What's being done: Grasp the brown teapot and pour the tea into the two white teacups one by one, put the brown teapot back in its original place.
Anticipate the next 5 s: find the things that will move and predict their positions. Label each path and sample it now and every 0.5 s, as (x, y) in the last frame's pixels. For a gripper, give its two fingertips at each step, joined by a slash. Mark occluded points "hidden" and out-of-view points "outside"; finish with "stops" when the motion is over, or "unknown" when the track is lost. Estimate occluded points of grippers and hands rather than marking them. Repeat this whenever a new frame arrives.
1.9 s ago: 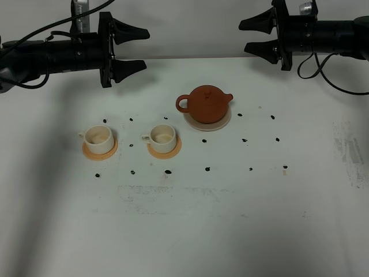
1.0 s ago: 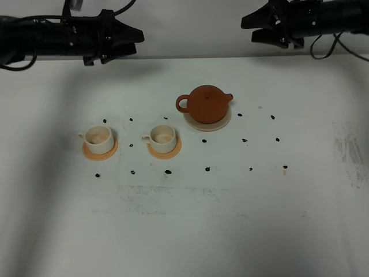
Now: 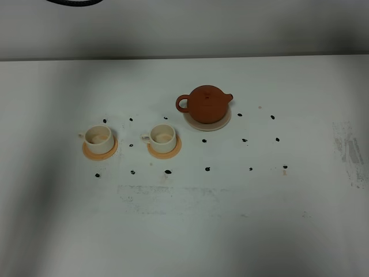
right gripper: outside outside outside (300, 56)/(283, 62) (286, 70)/(270, 77) (292, 71)/(277, 80) (295, 62)/(281, 71) (295, 63)/(281, 72) (294, 63)/(280, 72) (292, 66)/(279, 75) (248, 62)/(233, 69)

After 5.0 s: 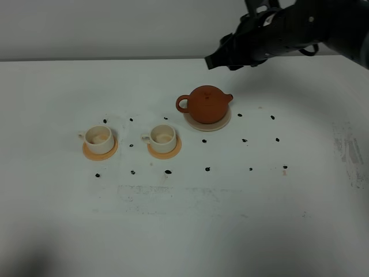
right gripper: (244, 62)/(229, 69) (186, 52)/(170, 58) (184, 72)/(169, 78) (184, 90)/(171, 97) (184, 95)/(170, 102) (186, 99)/(173, 106) (189, 102)/(176, 109) (190, 104)/(178, 111) (190, 104)/(178, 111) (192, 103)/(179, 110) (191, 94)/(178, 100)

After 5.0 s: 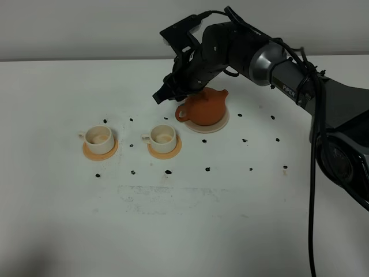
right gripper: (191, 94)/(178, 100) (185, 87)/(172, 94) (182, 87)/(171, 95) (176, 94)/(166, 104) (176, 103)/(166, 115) (181, 108)/(172, 119) (183, 112)/(173, 122) (185, 115)/(175, 124) (190, 118)/(181, 126) (192, 120)/(183, 128) (193, 121)/(184, 128)

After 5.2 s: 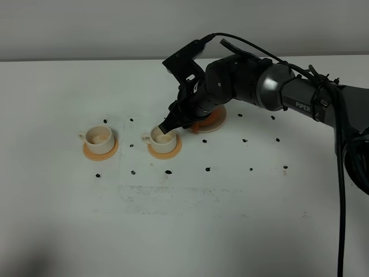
right gripper: (194, 120)/(184, 128) (196, 122)/(186, 129) (196, 125)/(187, 132) (200, 125)/(191, 133) (204, 125)/(194, 133) (204, 123)/(194, 131) (204, 113)/(191, 120) (212, 98)/(195, 103) (216, 95)/(198, 98) (216, 97)/(197, 100) (216, 110)/(198, 114)

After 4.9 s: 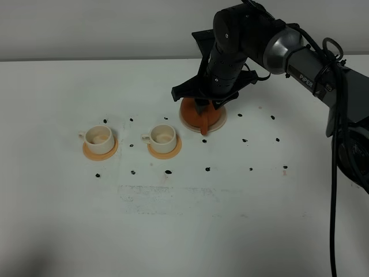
round beige saucer: (203, 115) (203, 115) (203, 115) (203, 115) (203, 115) (202, 115) (202, 115) (201, 115) (198, 113) stops
right gripper: (217, 109)/(199, 113) (209, 112)/(191, 116) (211, 111)/(193, 114) (214, 114)/(196, 118) (214, 120)/(198, 124) (214, 123)/(199, 127) (212, 123)/(202, 127) (211, 123)/(205, 126) (212, 121)/(208, 123) stops

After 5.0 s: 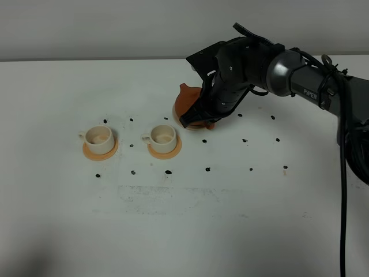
brown teapot: (195, 107) (195, 101) (190, 103) (179, 113) (183, 122) (190, 123) (195, 127) (194, 125) (193, 122) stops
right gripper: (212, 121)/(208, 123) (214, 116)/(210, 119) (211, 116)/(207, 120) (202, 123)/(199, 127) (209, 127)/(207, 131) (216, 126)/(214, 130) (222, 126)/(221, 130) (220, 121)/(220, 125) (218, 116)/(219, 120) (219, 115)/(220, 120) (219, 113)/(219, 117)

